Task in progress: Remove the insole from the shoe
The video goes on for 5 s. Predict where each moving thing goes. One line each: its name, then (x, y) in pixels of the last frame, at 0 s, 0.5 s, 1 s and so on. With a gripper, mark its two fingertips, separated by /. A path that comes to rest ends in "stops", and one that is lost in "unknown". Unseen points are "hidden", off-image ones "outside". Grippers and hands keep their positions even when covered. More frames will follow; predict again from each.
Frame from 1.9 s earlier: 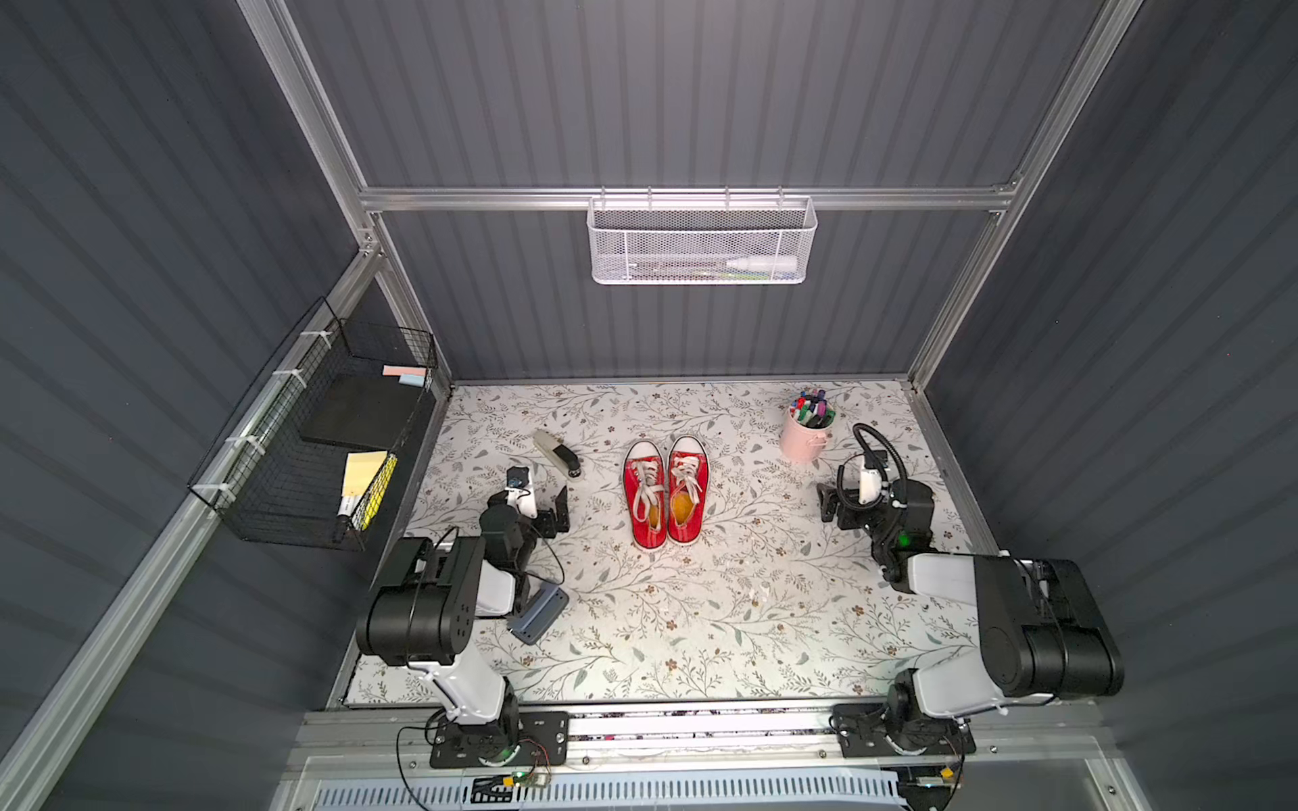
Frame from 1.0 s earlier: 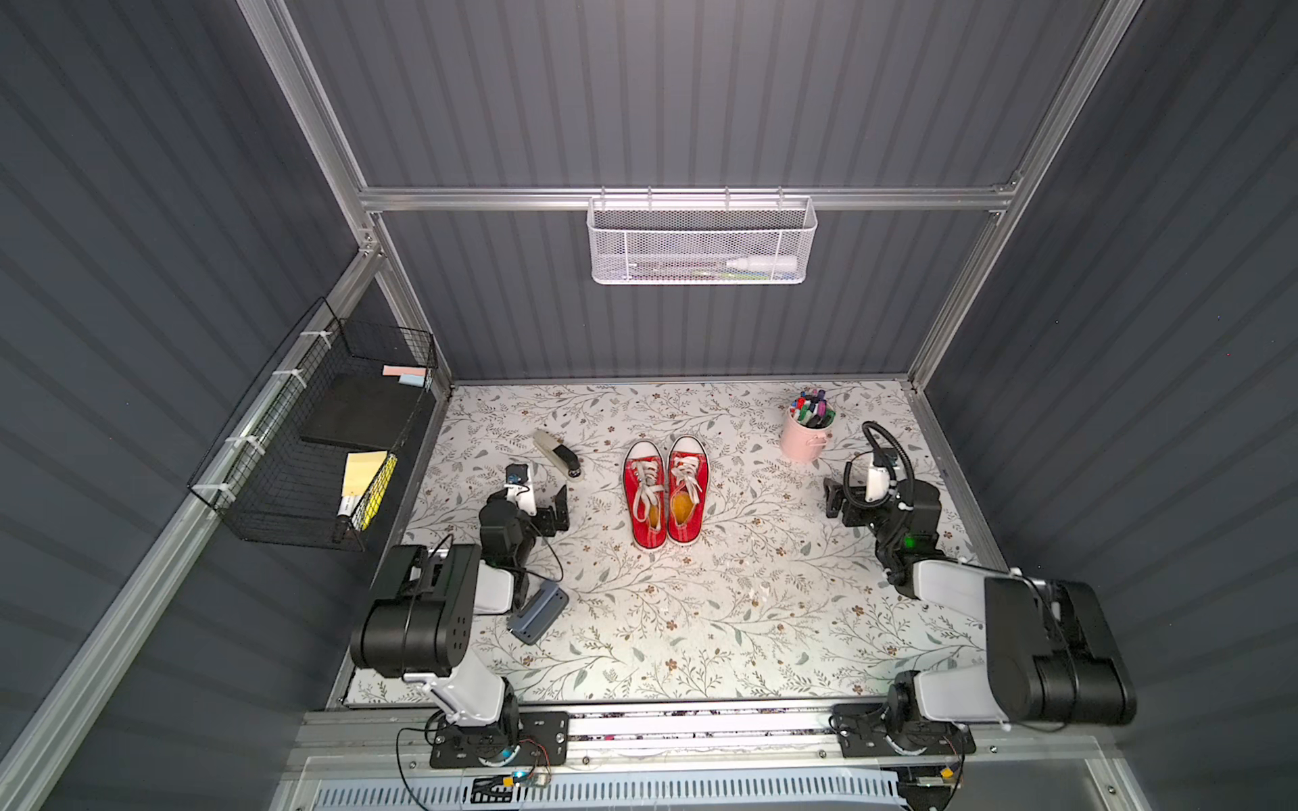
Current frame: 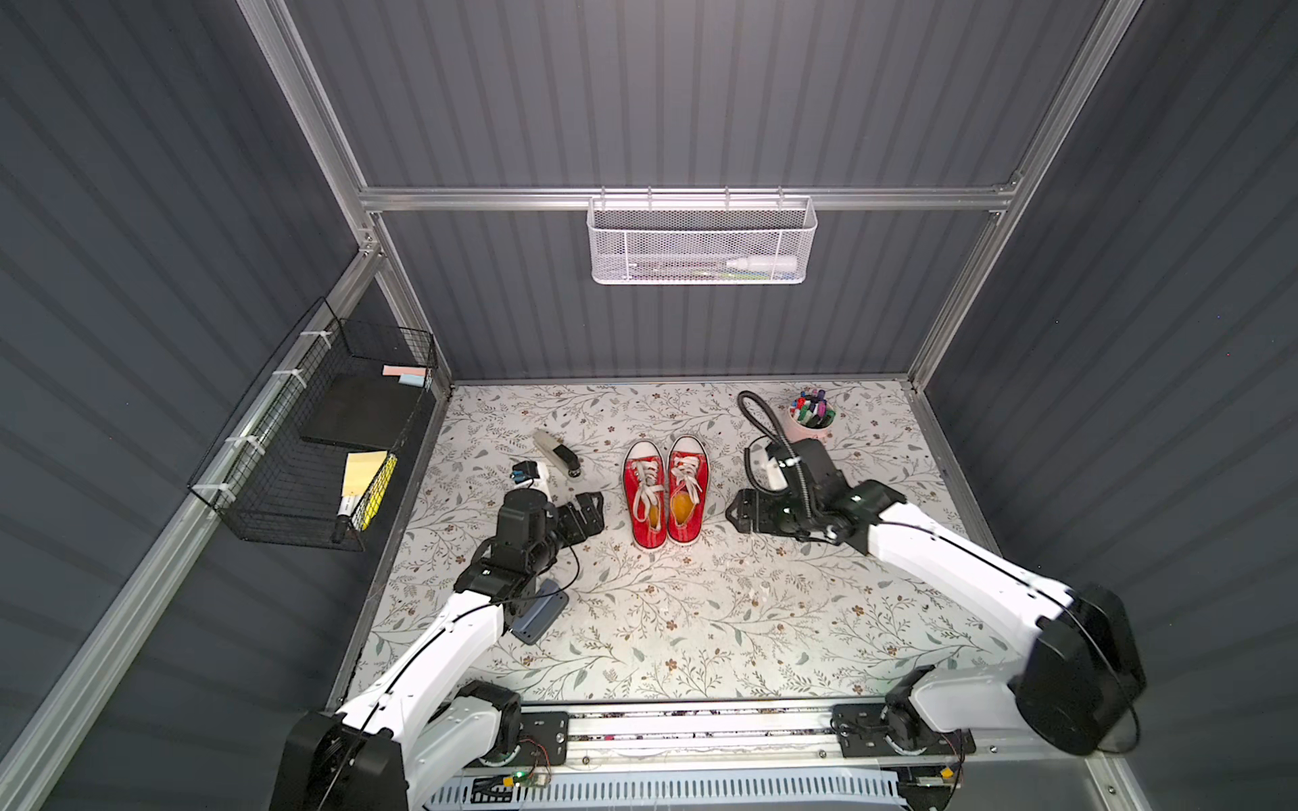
red sneaker with white laces: (688, 489) (686, 490) (694, 502) (722, 541) (731, 553) stops
orange insole: (685, 493) (685, 493) (694, 504) (724, 545) (733, 557) stops
robot's left gripper: (559, 510)/(600, 495) (558, 521)/(600, 504) (577, 517)/(616, 503) (671, 541)/(710, 543) (697, 557)/(733, 563) (713, 567)/(731, 571) (715, 563)/(718, 565) (717, 557)/(719, 558) stops
robot's right gripper: (729, 514)/(765, 517) (683, 517)/(707, 518) (705, 517)/(705, 517) (749, 575)/(759, 575) (776, 556)/(806, 555) (777, 563)/(804, 561) (754, 563)/(768, 552) (754, 562)/(762, 546) (750, 579)/(756, 569) (746, 565)/(747, 562) (754, 553)/(754, 553)

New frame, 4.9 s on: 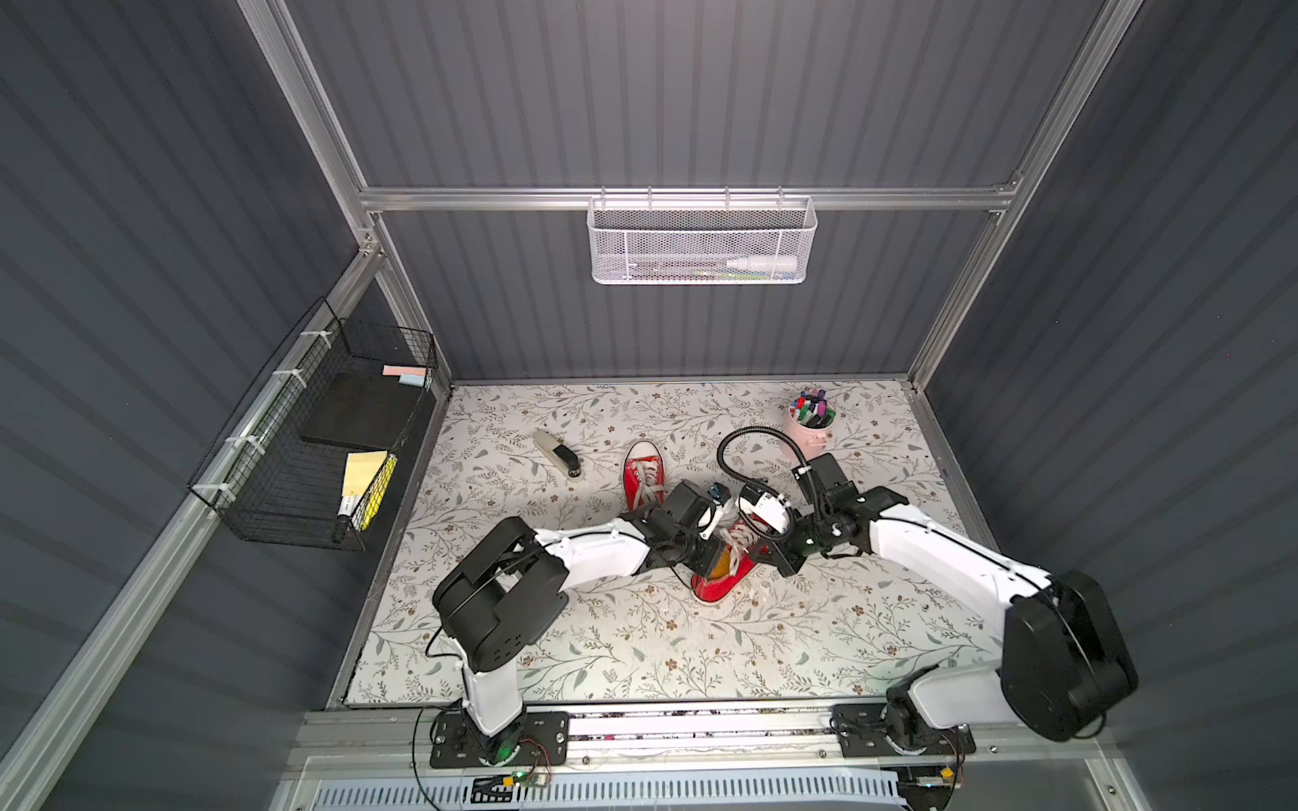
robot's left gripper: (718, 549)/(720, 550) (716, 545)/(718, 546) (715, 542)/(717, 542) (715, 541)/(716, 541) (717, 542)/(719, 541) (707, 522)/(724, 519) (725, 544)/(734, 544) (725, 541)/(734, 541) (729, 540)/(736, 540) (734, 540)/(734, 540) (736, 530)/(737, 530)
robot's right gripper: (750, 558)/(751, 558) (780, 533)/(781, 533) (768, 503)/(768, 503) (739, 485)/(759, 484) (763, 557)/(786, 559) (764, 547)/(786, 551) (775, 543)/(795, 546) (780, 542)/(799, 545) (780, 544)/(798, 547) (776, 546)/(792, 548) (763, 552)/(781, 553)

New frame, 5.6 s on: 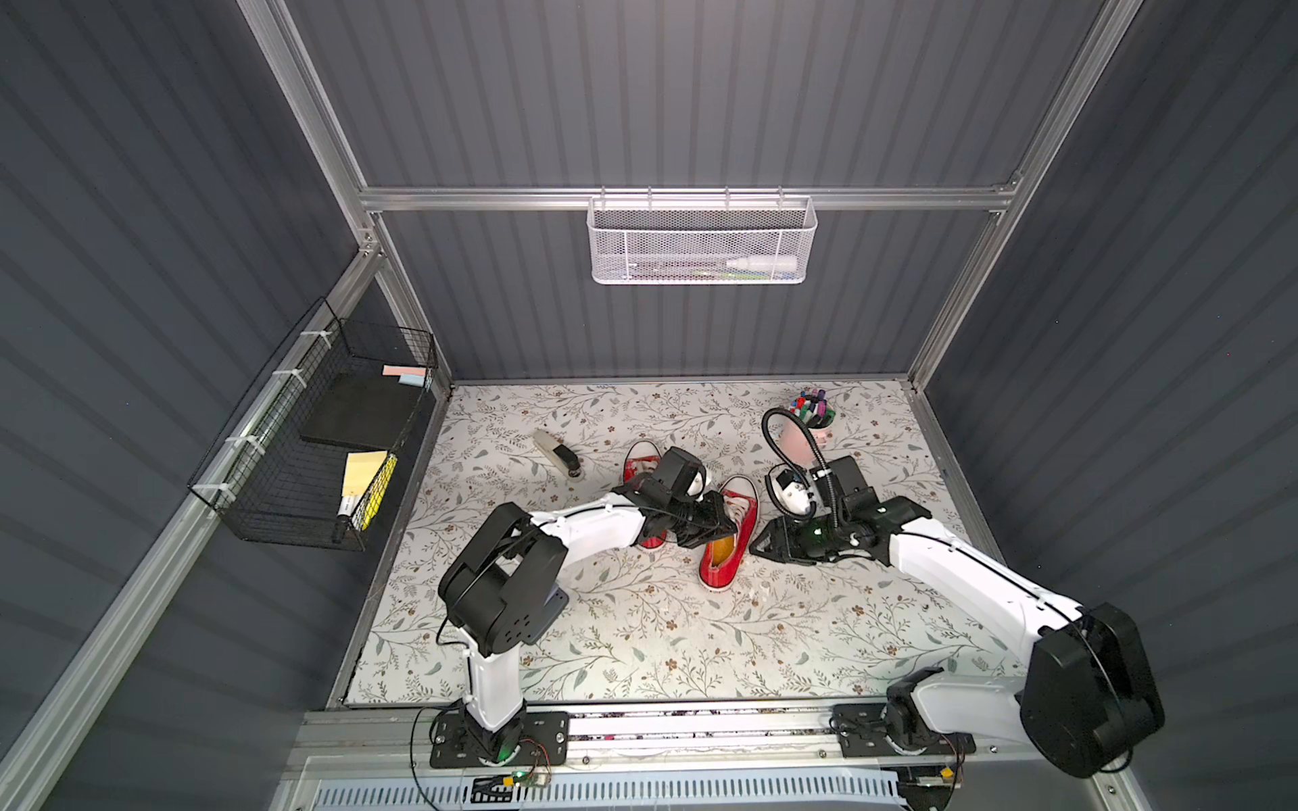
robot's left gripper: (738, 530)/(739, 530) (742, 534)/(742, 534) (742, 535)/(743, 534) (719, 528)/(737, 519) (698, 538)/(720, 538) (704, 549)/(709, 550) (707, 552)/(710, 552) (712, 554)/(714, 554) (716, 556)/(717, 556) (714, 555)/(725, 555) (704, 553)/(724, 554)
robot's right gripper: (751, 550)/(765, 552) (738, 543)/(752, 546) (734, 550)/(743, 552) (738, 549)/(739, 549) (743, 553)/(743, 553) (756, 529)/(756, 529) (756, 490)/(756, 490) (737, 460)/(737, 460) (713, 418)/(713, 418) (702, 434)/(714, 435) (746, 521)/(769, 518)

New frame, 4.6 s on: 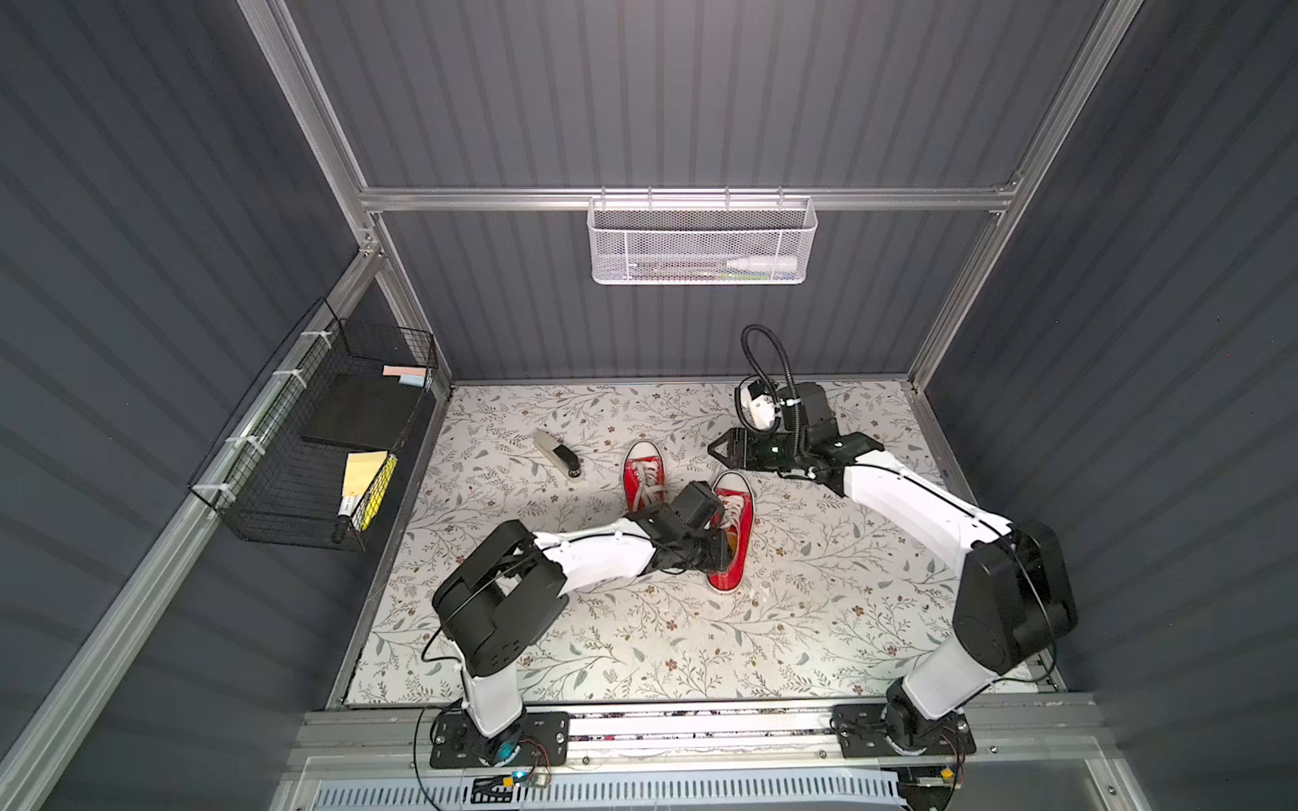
robot's right gripper: (708, 449)/(728, 451) (749, 557)/(772, 555) (732, 543)/(751, 542) (745, 540)/(746, 540) (760, 537)/(761, 537) (747, 515)/(769, 524) (726, 514)/(747, 537) (720, 510)/(741, 532) (713, 497)/(729, 517) stops

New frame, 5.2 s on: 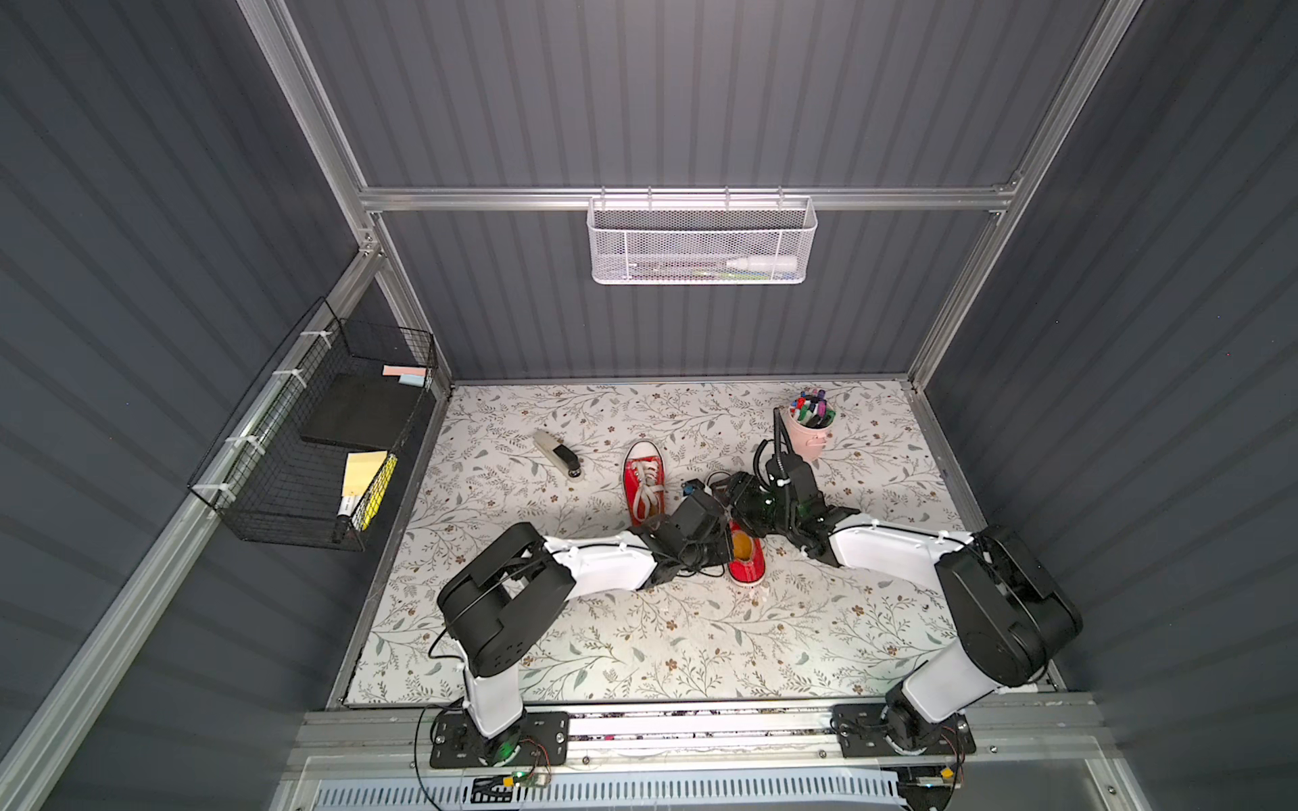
robot's left gripper: (732, 545)/(733, 545) (719, 540)/(720, 540) (720, 548)/(722, 548) (723, 548)/(724, 548) (720, 546)/(721, 546) (726, 554)/(727, 554) (720, 572)/(722, 572) (728, 564)/(729, 564) (736, 552)/(737, 552) stops
robot's right gripper: (710, 487)/(726, 506) (702, 478)/(722, 495) (706, 494)/(727, 510) (702, 488)/(720, 505) (699, 477)/(721, 490) (701, 477)/(724, 489) (687, 444)/(713, 454) (723, 455)/(745, 458) (751, 555)/(762, 557) (747, 564)/(766, 566) (745, 570)/(757, 571)

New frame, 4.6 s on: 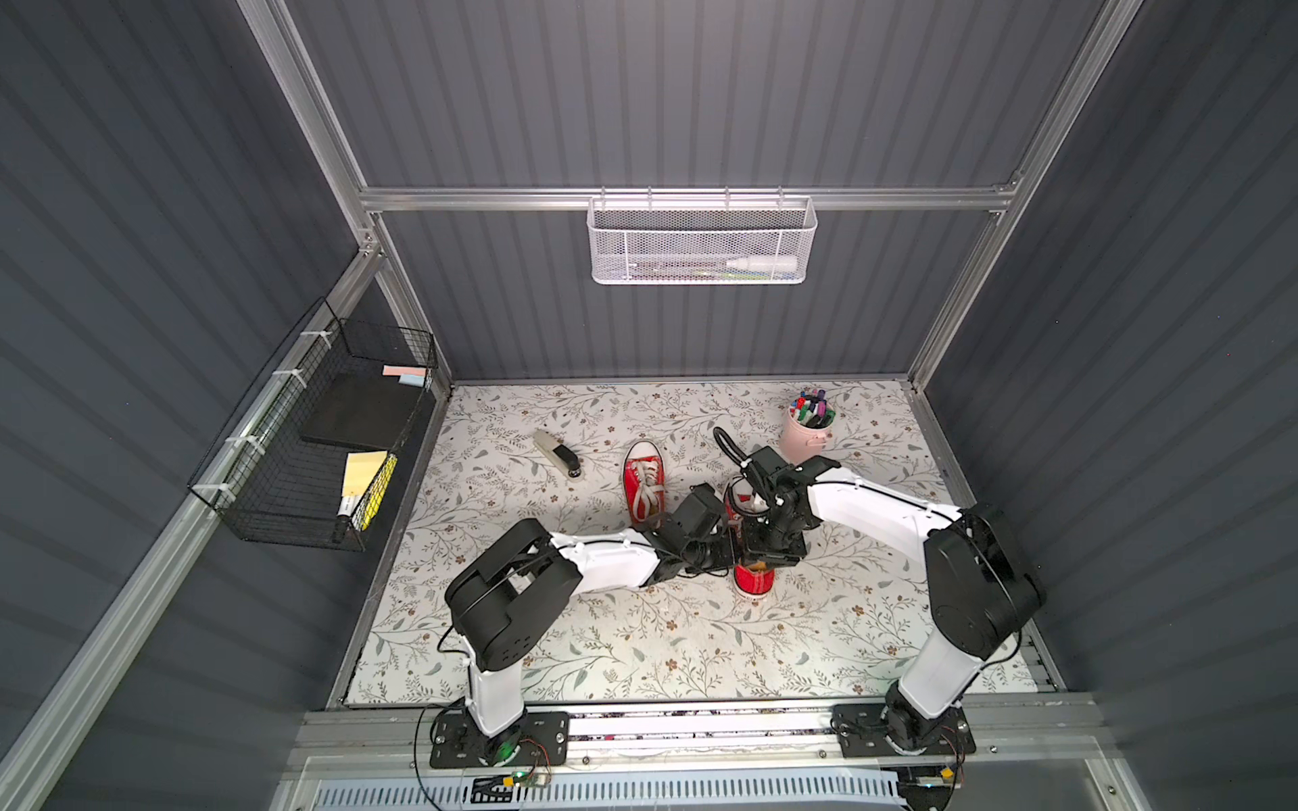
red sneaker with white laces: (748, 537) (746, 537) (741, 536) (740, 535) (740, 534) (740, 534) (741, 538) (745, 539) (748, 535) (748, 525) (738, 505)
orange insole: (748, 541) (746, 541) (741, 540) (741, 539) (742, 538) (742, 538) (743, 541) (746, 543) (753, 543) (765, 543) (807, 545)
robot's left gripper: (738, 550)/(741, 549) (732, 549)/(739, 547) (693, 558)/(727, 564) (700, 571)/(737, 596) (700, 569)/(727, 587) (697, 564)/(729, 585) (697, 559)/(732, 577) (710, 563)/(741, 567) (726, 564)/(751, 562) (740, 544)/(751, 542) (720, 512)/(729, 511)
robot's right gripper: (745, 564)/(768, 566) (749, 570)/(752, 571) (738, 566)/(738, 566) (727, 559)/(728, 559) (729, 551)/(729, 551) (738, 539)/(739, 539) (741, 547)/(741, 548) (746, 554)/(747, 554) (752, 554)/(752, 554) (777, 555)/(777, 555) (811, 558)/(812, 558)

